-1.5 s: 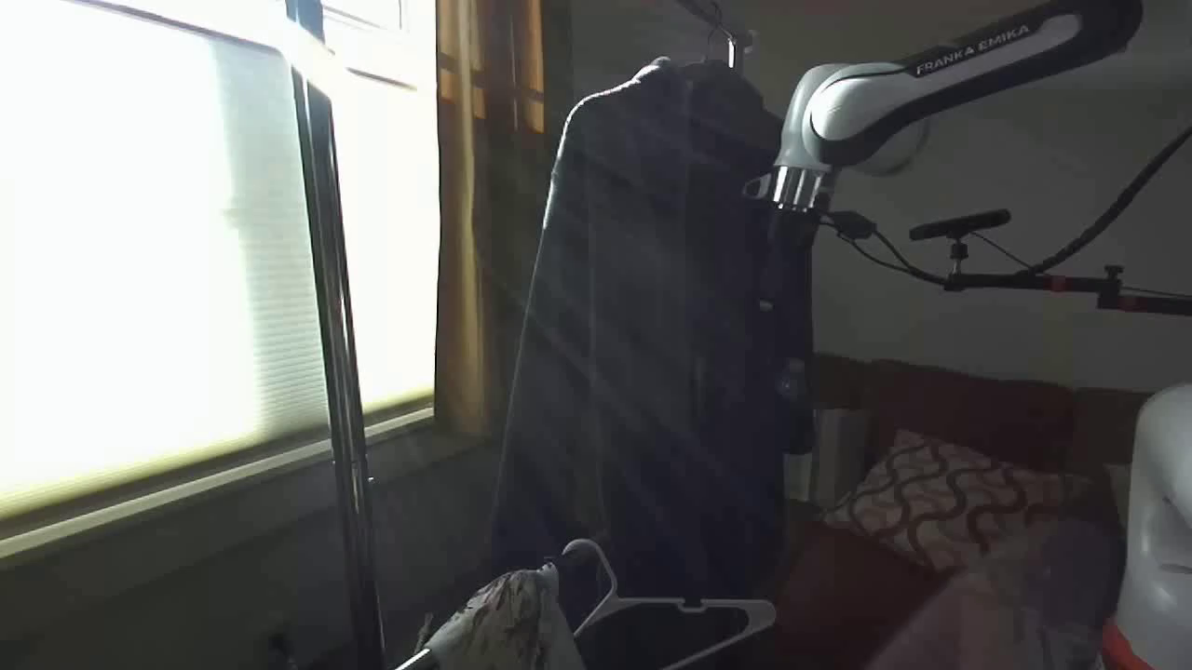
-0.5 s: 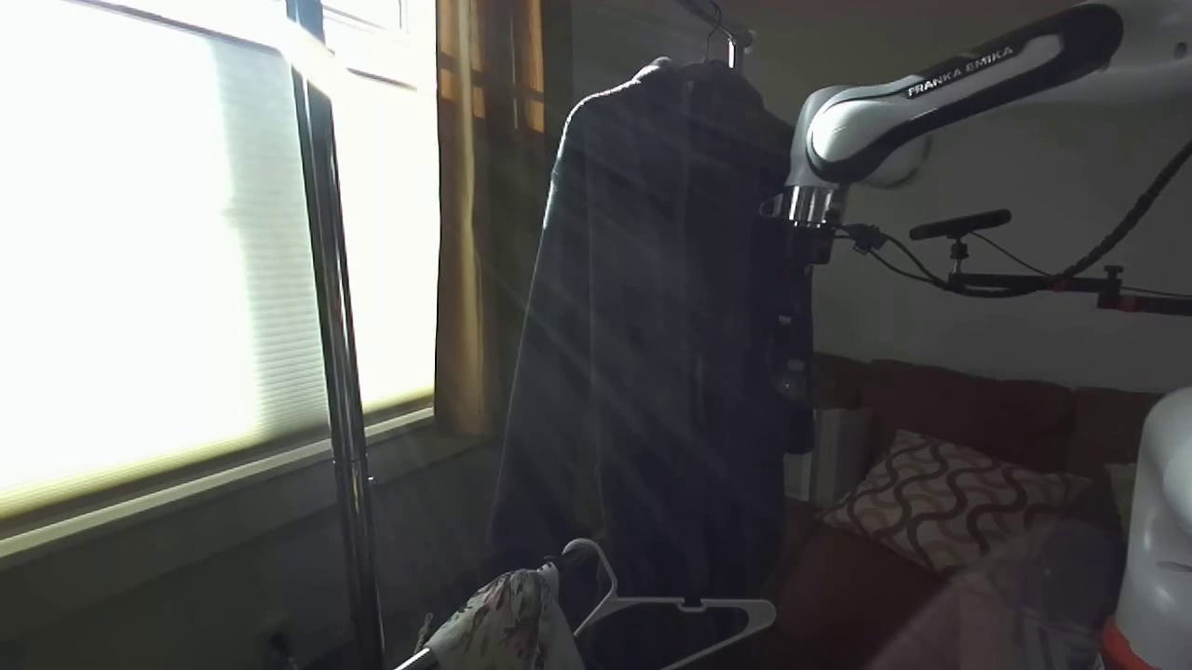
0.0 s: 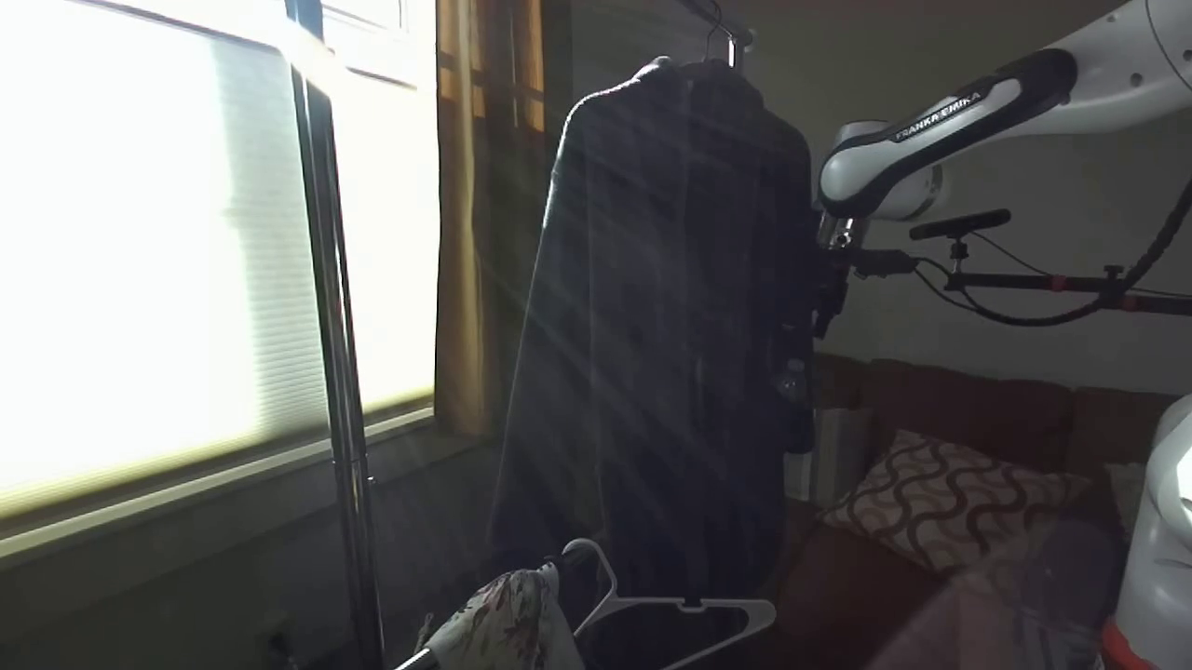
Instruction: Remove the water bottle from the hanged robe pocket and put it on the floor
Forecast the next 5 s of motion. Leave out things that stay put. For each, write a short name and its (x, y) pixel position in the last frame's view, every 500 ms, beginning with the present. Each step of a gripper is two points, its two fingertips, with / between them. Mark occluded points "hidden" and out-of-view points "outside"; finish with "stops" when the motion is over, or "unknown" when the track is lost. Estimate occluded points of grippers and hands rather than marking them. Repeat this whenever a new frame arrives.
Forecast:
gripper: (817, 339)/(790, 346) (810, 364)/(772, 368) (809, 366)/(777, 372) (809, 358)/(778, 365) (812, 367)/(790, 373) (814, 373)/(799, 379) (812, 368)/(802, 373) (818, 359)/(797, 368) (811, 365)/(795, 372) (803, 368)/(790, 373) (801, 369)/(793, 373)

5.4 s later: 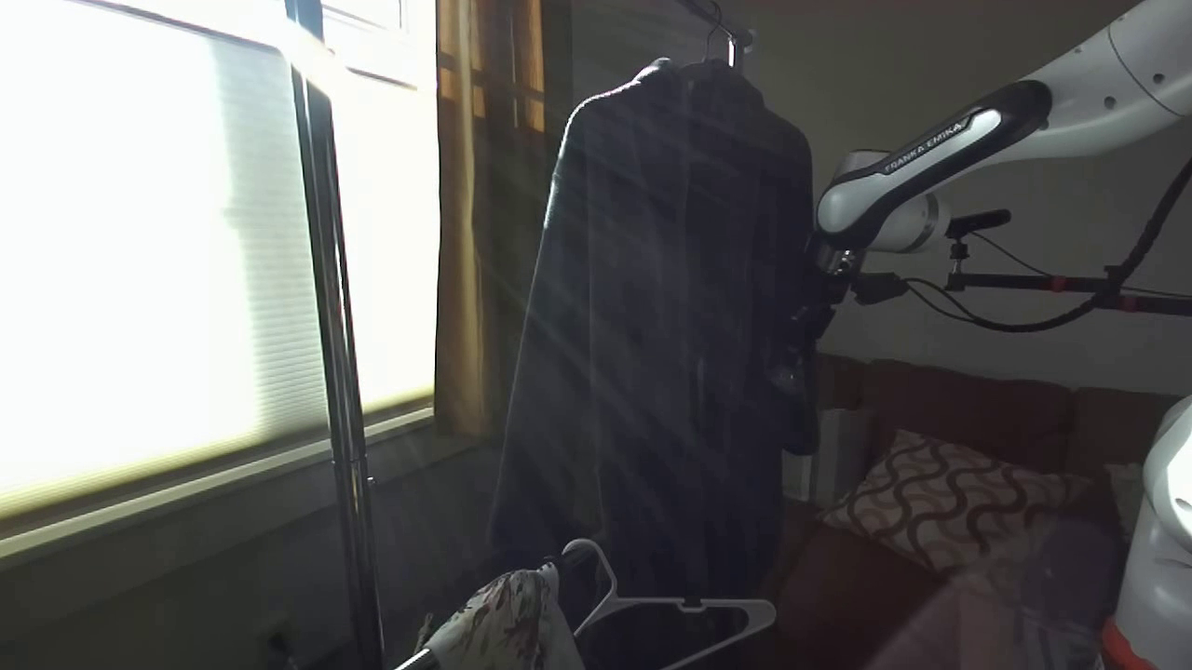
clear plastic water bottle: (784, 404) (793, 360) (797, 361) (800, 365) (791, 375) (746, 398) (686, 415) (604, 425) (522, 434) (475, 459) (467, 501)
gripper: (799, 361)/(791, 364) (818, 307)/(812, 310) (856, 259)/(851, 263) (875, 275)/(878, 278) (802, 308)/(812, 310) (777, 324)/(789, 326) (661, 339)/(674, 346) (532, 350)/(538, 359) (508, 351)/(508, 359) (489, 414)/(482, 422) (485, 423)/(477, 431)

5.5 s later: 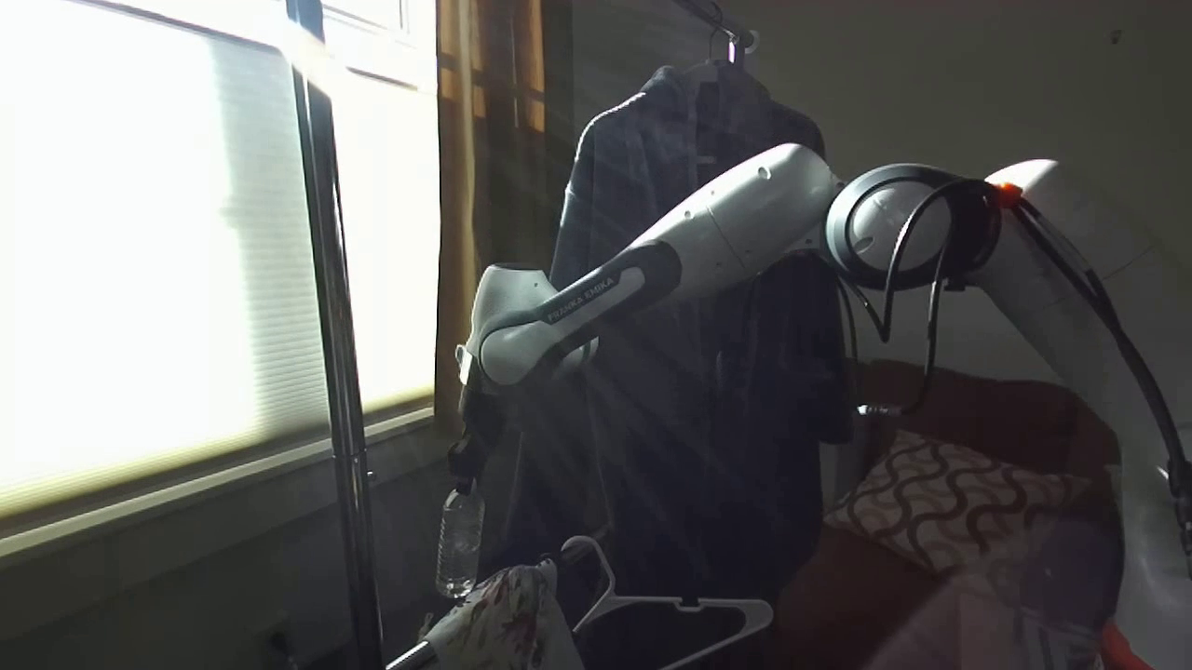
gripper: (474, 482)/(465, 492) (487, 554)/(477, 564) (493, 569)/(484, 579) (510, 583)/(500, 594) (514, 591)/(504, 601) (517, 598)/(507, 608) (521, 604)/(510, 615) (526, 595)/(503, 618) (502, 550)/(469, 577) (440, 515)/(414, 544) (426, 480)/(395, 510)

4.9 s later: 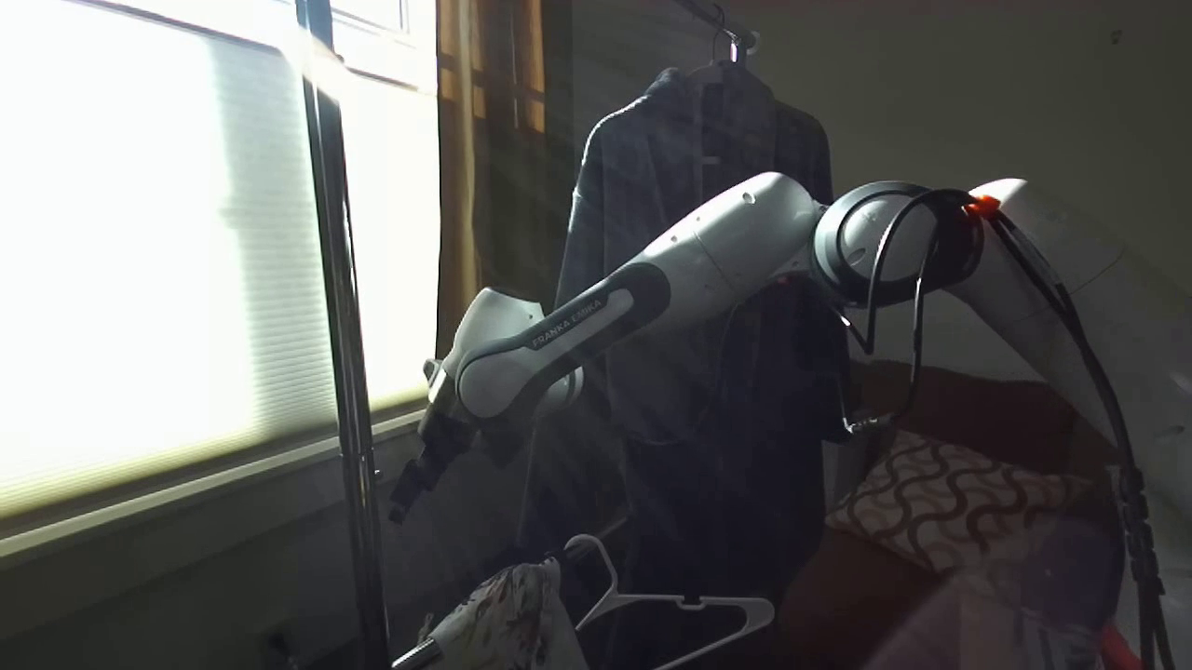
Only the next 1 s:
gripper: (426, 488)/(398, 518) (438, 463)/(400, 487) (447, 458)/(410, 482)

